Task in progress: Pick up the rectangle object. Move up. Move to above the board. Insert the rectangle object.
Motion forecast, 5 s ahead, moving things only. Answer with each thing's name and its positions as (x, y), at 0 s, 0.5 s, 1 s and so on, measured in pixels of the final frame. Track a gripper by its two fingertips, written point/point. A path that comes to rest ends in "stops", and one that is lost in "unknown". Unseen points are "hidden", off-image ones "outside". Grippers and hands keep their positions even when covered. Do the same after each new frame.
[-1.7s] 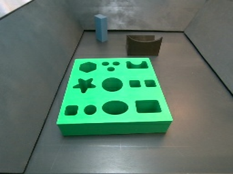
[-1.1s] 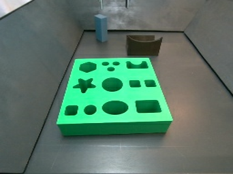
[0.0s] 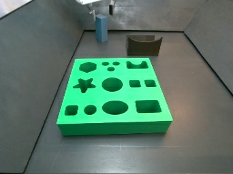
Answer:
blue rectangular block: (101, 28) (100, 28) (100, 28) (98, 27) (98, 19) (95, 10) hidden hidden hidden (94, 0) (100, 0)
gripper: (111, 15)/(96, 20) (106, 21)/(99, 23) (103, 21)/(97, 24) (102, 21)/(95, 23) (102, 11)/(95, 14) outside/(90, 1) outside outside outside outside outside

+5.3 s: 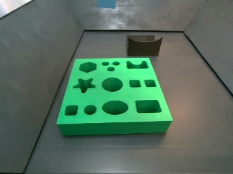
blue rectangular block: (106, 0) (112, 0) (120, 0) (125, 5) (131, 19) (137, 35) (143, 52) (149, 70) (152, 82) (153, 90) (155, 93)
gripper: outside outside outside outside (140, 4)/(125, 1) (144, 28)/(133, 21) (147, 50)/(142, 39) (154, 71)/(149, 58) (154, 82)/(149, 69) (153, 91)/(150, 77) (157, 97)/(153, 83)

